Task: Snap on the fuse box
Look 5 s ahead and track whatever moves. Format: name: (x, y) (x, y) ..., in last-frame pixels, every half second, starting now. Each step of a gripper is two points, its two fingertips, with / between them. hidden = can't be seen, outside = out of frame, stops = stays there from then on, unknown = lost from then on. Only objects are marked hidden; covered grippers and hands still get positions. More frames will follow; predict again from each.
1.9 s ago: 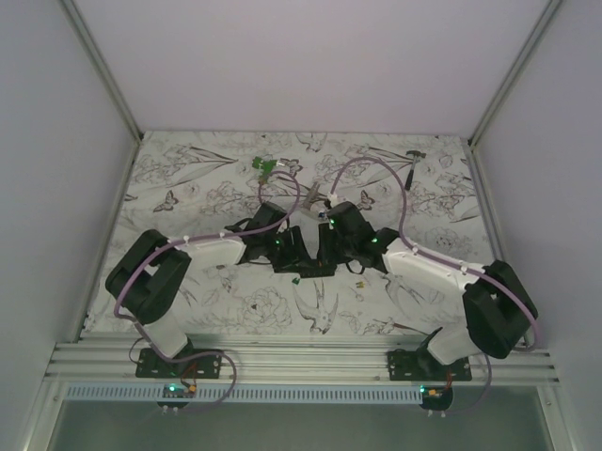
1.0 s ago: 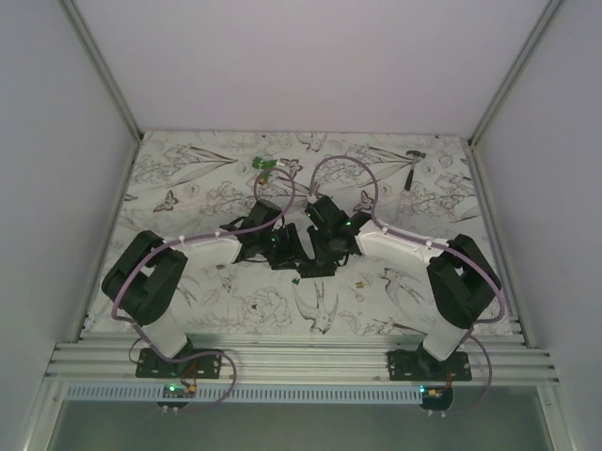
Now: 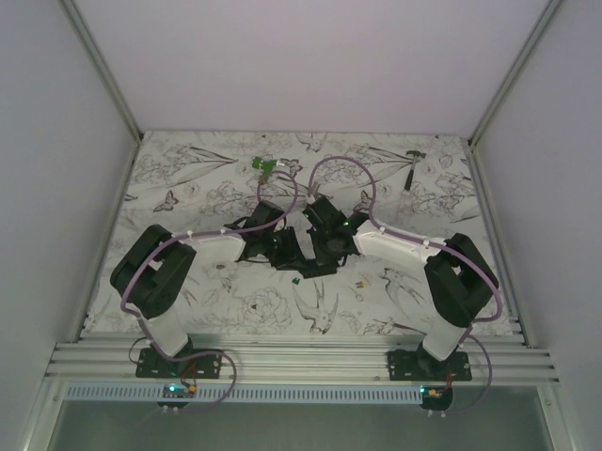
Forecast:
robot's left gripper: (302, 268)/(308, 265) (302, 268)/(308, 265) (302, 268)/(308, 265) (302, 268)/(308, 265) (302, 268)/(308, 265) (302, 268)/(308, 265) (297, 269)/(308, 265) (281, 260)/(297, 251) (270, 266)/(289, 253) stops

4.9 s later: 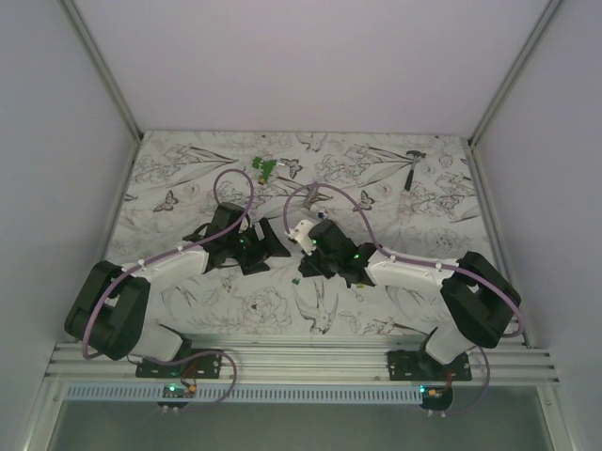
robot's left gripper: (269, 267)/(289, 254) (269, 267)/(290, 254) (282, 265)/(305, 254) (290, 267)/(311, 259) (297, 266)/(310, 261) (299, 268)/(310, 264) stops

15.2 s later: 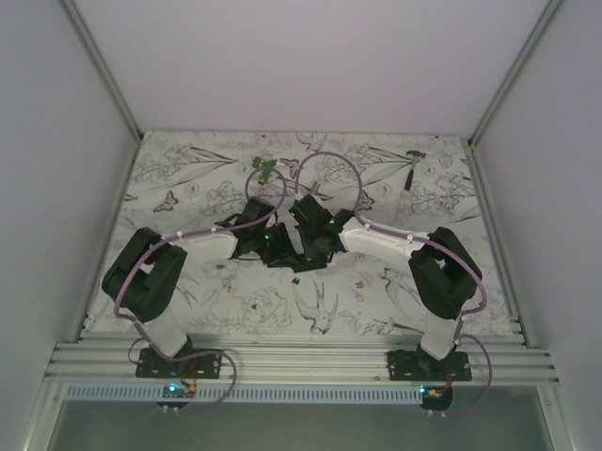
robot's left gripper: (292, 264)/(300, 260) (274, 252)/(291, 246) (276, 279)/(294, 284) (288, 282)/(298, 286) (291, 281)/(300, 285) (293, 281)/(299, 283) (291, 272)/(297, 271) (285, 259)/(290, 255) (288, 257)/(291, 252) (289, 254)/(292, 249) (288, 251)/(291, 246)
robot's right gripper: (311, 256)/(311, 256) (300, 242)/(315, 237) (339, 268)/(371, 263) (348, 270)/(380, 269) (347, 269)/(379, 267) (346, 269)/(378, 267) (332, 269)/(361, 264) (312, 264)/(335, 256) (296, 260)/(311, 252) (288, 255)/(299, 249) (288, 250)/(294, 248)

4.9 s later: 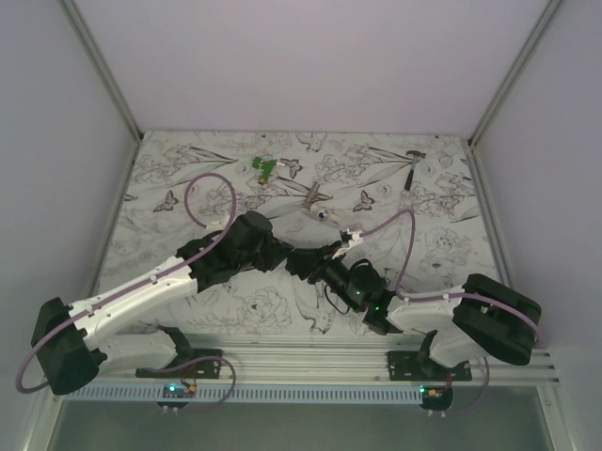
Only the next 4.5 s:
robot's left gripper: (288, 252)/(291, 246) (289, 250)/(292, 244) (289, 251)/(293, 243) (270, 255)/(281, 240) (253, 260)/(275, 243) (240, 263)/(269, 248) (240, 264)/(268, 249) (242, 265)/(270, 251) (243, 264)/(270, 249) (238, 270)/(265, 255)
robot's right gripper: (288, 251)/(295, 248) (289, 246)/(292, 246) (291, 246)/(291, 246) (321, 247)/(321, 247) (365, 230)/(374, 230) (368, 185)/(382, 187) (365, 162)/(377, 164) (369, 168)/(375, 170) (374, 204)/(379, 204) (362, 255)/(368, 256)

